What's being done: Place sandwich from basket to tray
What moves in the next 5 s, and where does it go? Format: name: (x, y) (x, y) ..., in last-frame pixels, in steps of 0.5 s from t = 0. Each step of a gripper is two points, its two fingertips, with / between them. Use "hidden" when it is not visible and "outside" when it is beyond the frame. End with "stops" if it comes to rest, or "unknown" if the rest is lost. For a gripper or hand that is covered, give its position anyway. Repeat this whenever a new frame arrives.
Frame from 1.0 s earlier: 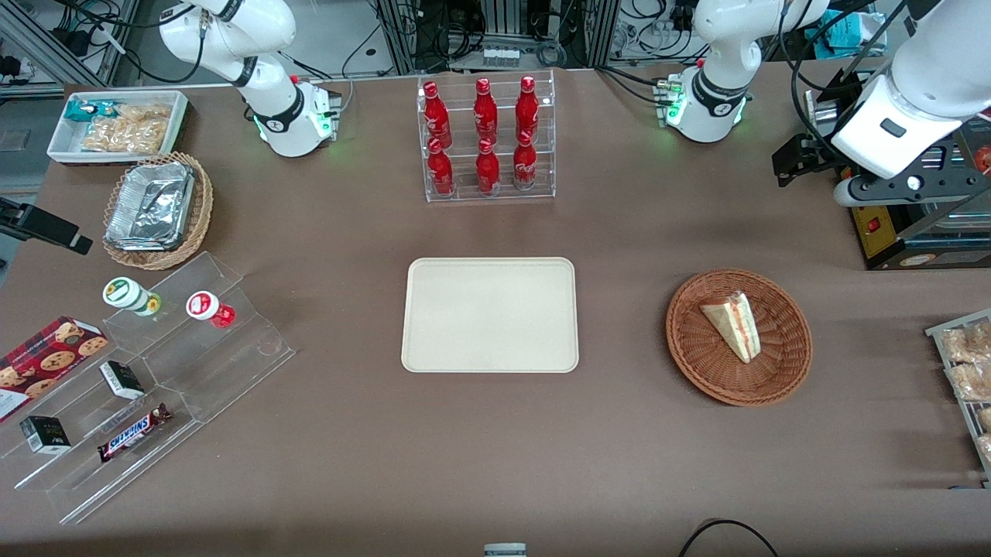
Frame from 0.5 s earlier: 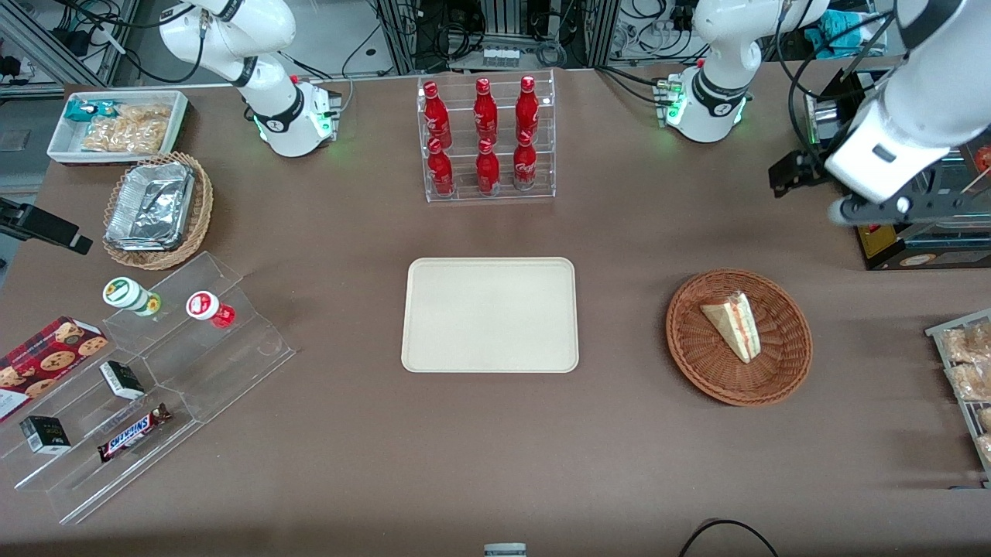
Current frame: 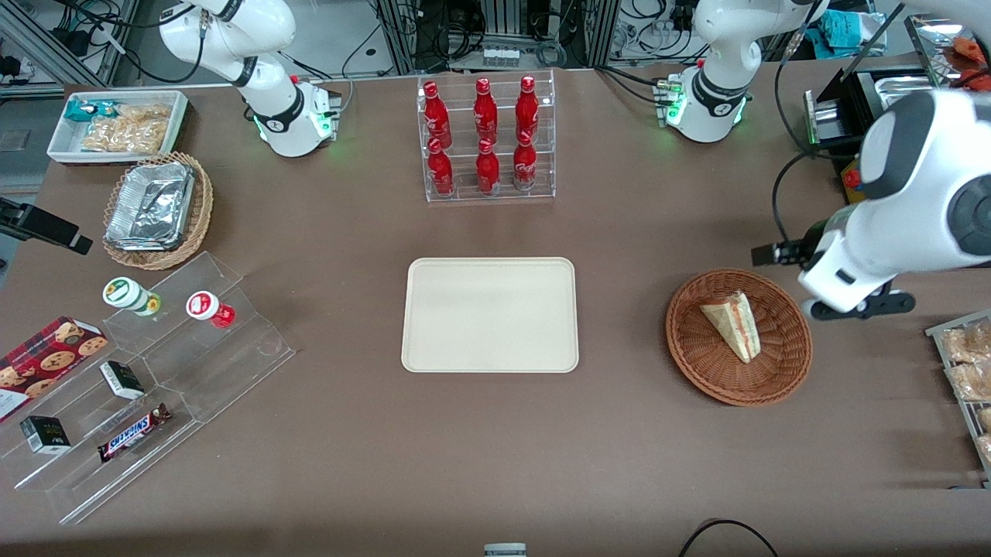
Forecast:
wedge sandwich: (734, 325) (734, 325) (734, 325) (734, 325) (735, 326) (727, 330) (636, 314) (525, 307) (506, 311) (492, 314) (492, 314)
gripper: (760, 259)/(816, 253) (727, 310)/(771, 294) (724, 317)/(758, 292) (717, 323)/(747, 297) (720, 325)/(738, 309) (725, 322)/(732, 316) (627, 282)/(635, 280) (517, 282)/(524, 281) (485, 299)/(502, 296) (497, 319)/(542, 307) (639, 292)/(696, 282)

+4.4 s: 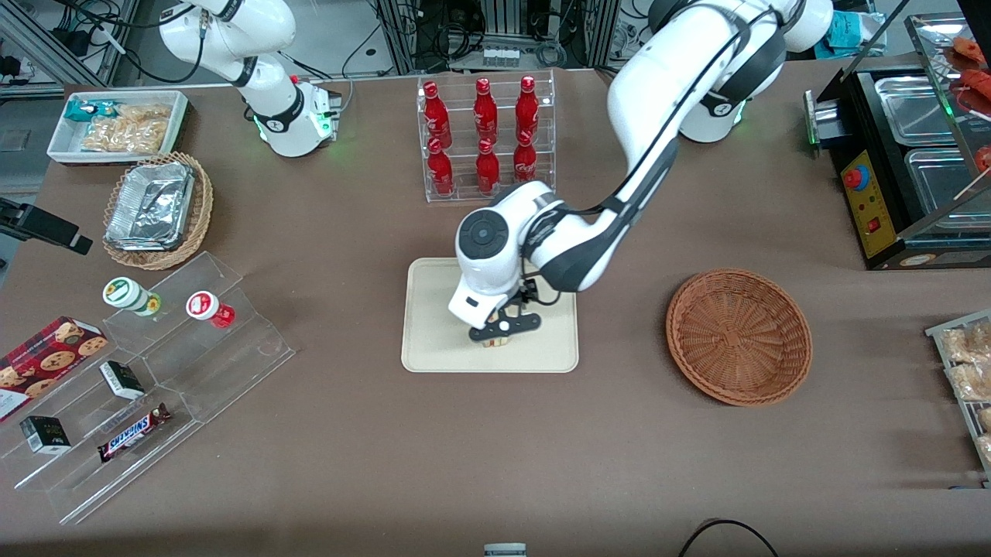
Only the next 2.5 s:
gripper: (482, 315)/(521, 306) (593, 297)/(648, 284) (732, 246)/(794, 237) (764, 179)/(826, 169) (777, 189)/(838, 178) (780, 192)/(843, 187)

